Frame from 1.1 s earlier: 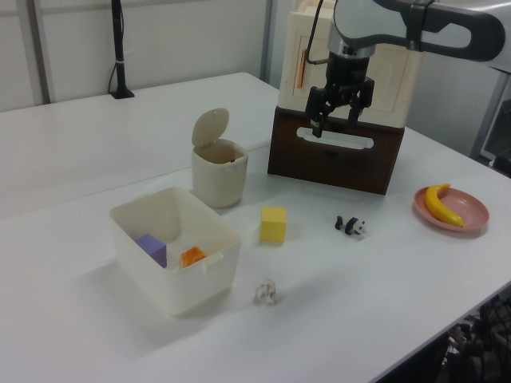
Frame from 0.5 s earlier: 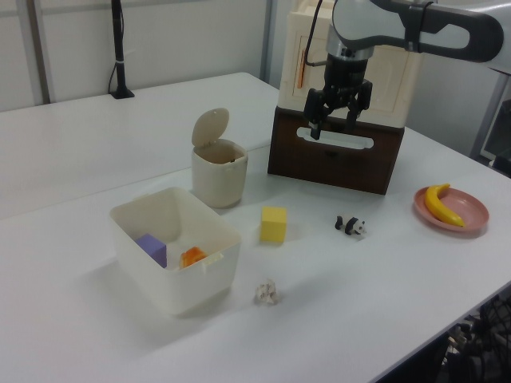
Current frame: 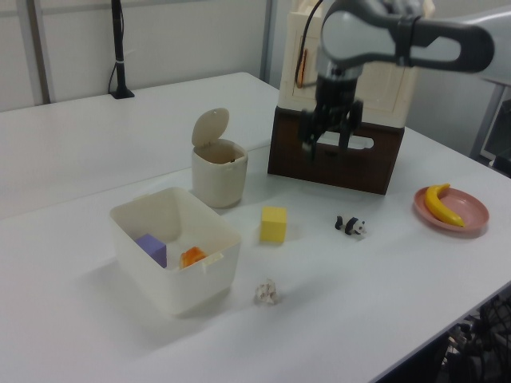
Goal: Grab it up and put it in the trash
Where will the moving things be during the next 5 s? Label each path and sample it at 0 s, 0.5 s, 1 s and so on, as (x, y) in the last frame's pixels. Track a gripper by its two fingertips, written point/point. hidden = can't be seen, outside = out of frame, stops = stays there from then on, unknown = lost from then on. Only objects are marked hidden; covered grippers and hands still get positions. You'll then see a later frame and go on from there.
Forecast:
crumpled white paper ball: (266, 293) (266, 293) (266, 293) (266, 293) (266, 293) (266, 293) (266, 293) (265, 286) (256, 244) (243, 172) (240, 148)
gripper: (341, 149)/(310, 158) (310, 213)/(284, 230) (311, 246)/(295, 271) (298, 271)/(285, 299) (288, 270)/(274, 299) (278, 267)/(263, 295) (276, 277)/(262, 304) (271, 289)/(267, 296) (257, 235)/(254, 239) (247, 164)/(244, 167) (244, 153)/(241, 155)

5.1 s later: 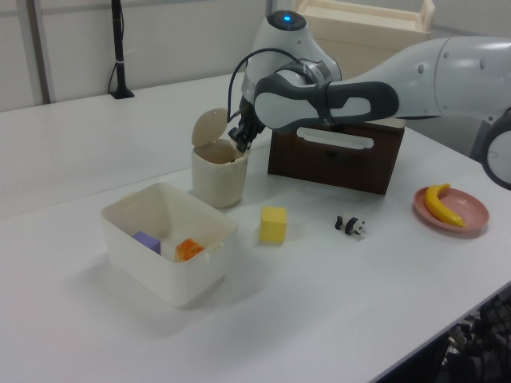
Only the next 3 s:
crumpled white paper ball: (240, 145) (238, 139) (222, 152) hidden hidden hidden hidden
gripper: (245, 148)/(241, 151) (242, 139)/(239, 142) (232, 149)/(228, 152) (242, 135)/(222, 153) (283, 117)/(259, 135) (347, 127)/(317, 144) (344, 129)/(312, 135)

